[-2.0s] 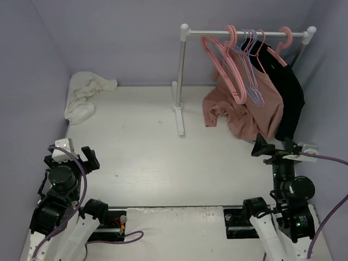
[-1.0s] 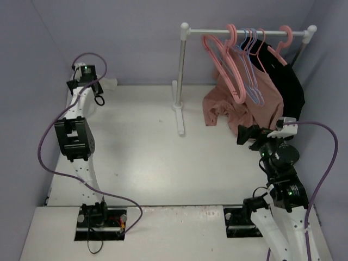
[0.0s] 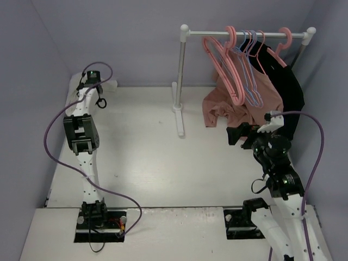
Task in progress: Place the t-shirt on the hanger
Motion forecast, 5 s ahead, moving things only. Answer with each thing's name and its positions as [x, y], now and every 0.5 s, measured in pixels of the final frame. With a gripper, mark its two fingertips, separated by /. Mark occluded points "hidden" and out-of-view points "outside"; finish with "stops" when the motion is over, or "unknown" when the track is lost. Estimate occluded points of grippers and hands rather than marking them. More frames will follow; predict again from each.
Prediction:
white t-shirt: [84, 95] [145, 131] [185, 189] [185, 189] [185, 189] [185, 189] [184, 188] [165, 171] [152, 169] stops
robot's left gripper: [92, 104]/[92, 104] [91, 100]/[91, 100] [118, 146]/[129, 146] [188, 176]/[196, 183] [196, 184]/[196, 184] [191, 179]/[200, 187] [198, 191]/[198, 191] [160, 143]/[160, 143] [127, 138]/[135, 139] [157, 161]/[166, 166] [160, 161]/[162, 163]
robot's right gripper: [228, 127]/[247, 128] [221, 118]/[239, 117] [200, 138]/[218, 136] [234, 133]/[252, 141] [234, 134]/[252, 142] [232, 135]/[250, 142] [232, 135]/[250, 142] [222, 140]/[235, 143] [202, 148]/[212, 147] [196, 151]/[203, 149] [194, 150]/[203, 148]

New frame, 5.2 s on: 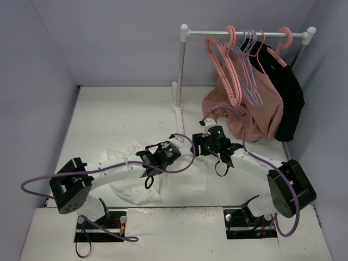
white t-shirt: [152, 169] [153, 169] [154, 168] [155, 167] [152, 142] [150, 113] [157, 120] [158, 140] [158, 154] stops
robot's left gripper: [160, 158]/[160, 158] [154, 150]/[154, 150] [148, 150]/[148, 150] [149, 147]/[149, 147] [138, 111]/[138, 111] [99, 76]/[99, 76] [111, 80]/[111, 80] [129, 131]/[129, 131] [137, 146]/[137, 146] [127, 120]/[142, 122] [113, 122]/[127, 124]
robot's right gripper: [193, 150]/[202, 147] [188, 150]/[199, 144] [183, 157]/[192, 149] [182, 158]/[187, 154] [177, 105]/[177, 105] [171, 79]/[171, 79] [170, 81]/[170, 81] [176, 139]/[176, 139] [183, 150]/[183, 150] [179, 121]/[193, 111] [239, 73]/[249, 72]

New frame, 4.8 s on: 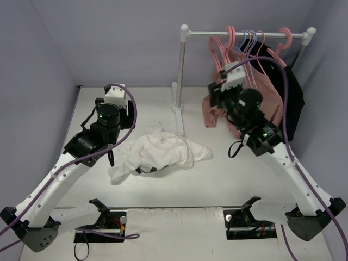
blue wire hanger: [243, 72] [243, 72] [243, 72] [243, 72] [243, 70] [244, 66] [241, 104] [237, 133] [225, 140] [211, 147] [211, 148]
robot's left gripper: [114, 110]/[130, 111] [115, 126]/[130, 128] [115, 125]/[129, 128] [115, 125]/[129, 128] [116, 126]/[130, 128] [117, 126]/[131, 129] [117, 126]/[131, 129] [120, 127]/[134, 130] [127, 134]/[140, 135] [137, 139]/[148, 139] [142, 139]/[151, 138]
robot's right gripper: [210, 86]/[221, 82] [249, 69]/[257, 68] [241, 69]/[248, 68] [235, 72]/[239, 71] [235, 71]/[237, 71] [242, 64]/[242, 64] [241, 101]/[241, 101] [237, 135]/[237, 135] [226, 144]/[226, 144] [215, 152]/[215, 152] [217, 153]/[217, 153]

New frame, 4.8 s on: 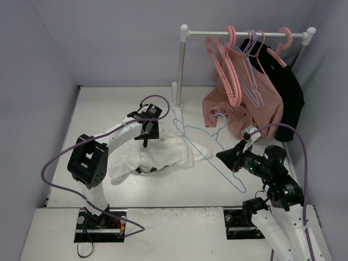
white t-shirt: [157, 153] [157, 153] [155, 152] [153, 149] [152, 148] [153, 141] [153, 130] [150, 131] [144, 148] [140, 119] [138, 135]
blue wire hanger: [211, 148] [211, 148] [207, 145] [184, 145] [176, 137] [173, 126] [171, 109] [165, 109] [155, 133] [162, 88] [158, 113]
robot's left gripper: [142, 138]/[151, 137] [142, 141]/[146, 140] [136, 133]/[136, 133] [131, 117]/[131, 117] [127, 118]/[127, 118] [128, 119]/[128, 119] [128, 66]/[128, 66] [124, 109]/[124, 109] [124, 133]/[124, 133] [125, 83]/[125, 83] [137, 104]/[137, 104]
robot's right gripper: [216, 153]/[216, 153] [217, 153]/[217, 153] [213, 150]/[213, 150] [189, 151]/[189, 151] [185, 138]/[185, 138] [179, 140]/[179, 140] [177, 100]/[177, 100] [170, 130]/[170, 130] [162, 137]/[162, 137] [160, 93]/[160, 93] [164, 125]/[164, 125]

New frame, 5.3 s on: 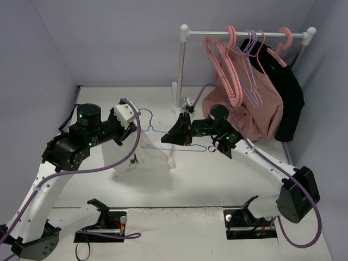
white t-shirt: [137, 152] [136, 146] [137, 140] [133, 141] [132, 142] [130, 147] [128, 152] [128, 153] [131, 153] [137, 152] [141, 148]
blue wire hanger: [153, 138] [151, 128] [151, 118] [148, 120] [148, 121] [144, 121] [138, 121] [136, 119] [138, 124] [140, 128] [144, 125]
robot's left gripper: [136, 126]/[136, 126] [143, 119]/[143, 119] [141, 110]/[144, 113] [128, 104]/[136, 113] [135, 115]/[138, 121] [134, 124]/[134, 124] [128, 126]/[128, 126] [127, 126]/[127, 126] [126, 133]/[126, 133] [128, 139]/[128, 139] [135, 133]/[135, 133]
robot's right gripper: [162, 140]/[162, 140] [158, 128]/[158, 128] [157, 121]/[157, 121] [156, 123]/[156, 123] [156, 125]/[156, 125] [163, 122]/[163, 112] [164, 123]/[171, 118] [153, 139]/[162, 138] [168, 133]/[168, 133] [189, 117]/[189, 117] [191, 106]/[191, 106]

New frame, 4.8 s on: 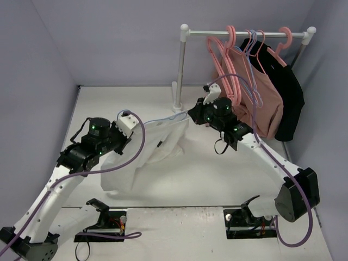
white t-shirt: [139, 152] [142, 142] [141, 130] [137, 151] [141, 154] [145, 153] [145, 153] [144, 154] [148, 152] [148, 153] [164, 146]
blue wire hanger: [142, 128] [146, 121] [139, 103] [144, 126] [147, 129] [152, 134] [154, 134] [158, 136] [161, 136] [161, 136] [170, 123]
robot's left gripper: [130, 138]/[130, 138] [135, 124]/[135, 124] [137, 98]/[137, 98] [141, 132]/[141, 132] [147, 130]/[147, 130] [148, 134]/[148, 134] [150, 136]/[150, 136] [152, 137]/[152, 137] [156, 137]/[156, 137] [159, 138]/[159, 138] [125, 120]/[132, 127]
robot's right gripper: [190, 112]/[190, 112] [183, 107]/[183, 107] [162, 85]/[162, 85] [166, 117]/[166, 117] [164, 120]/[169, 115] [199, 107]/[205, 97] [189, 130]/[191, 118] [181, 131]/[181, 131] [182, 132]/[182, 132] [179, 135]/[179, 135] [188, 123]/[188, 123]

